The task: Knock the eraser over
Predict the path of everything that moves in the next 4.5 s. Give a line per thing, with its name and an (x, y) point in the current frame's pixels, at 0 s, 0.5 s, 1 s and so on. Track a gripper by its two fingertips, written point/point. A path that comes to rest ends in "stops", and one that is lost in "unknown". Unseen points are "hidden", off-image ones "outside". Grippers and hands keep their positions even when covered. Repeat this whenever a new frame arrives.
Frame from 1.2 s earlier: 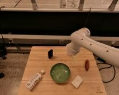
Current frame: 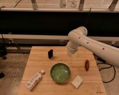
black eraser: (50, 54) (50, 54) (50, 54) (50, 54) (50, 54) (50, 54) (50, 54) (50, 54) (48, 53) (46, 53)
robot's right gripper: (72, 60)/(65, 49) (72, 60)/(65, 49) (72, 60)/(64, 49) (70, 60)/(62, 50) (66, 60)/(59, 50) (63, 61)/(55, 52) (59, 59)/(55, 55) (54, 55)/(54, 54) (49, 52)/(48, 51) (45, 50)/(44, 50)

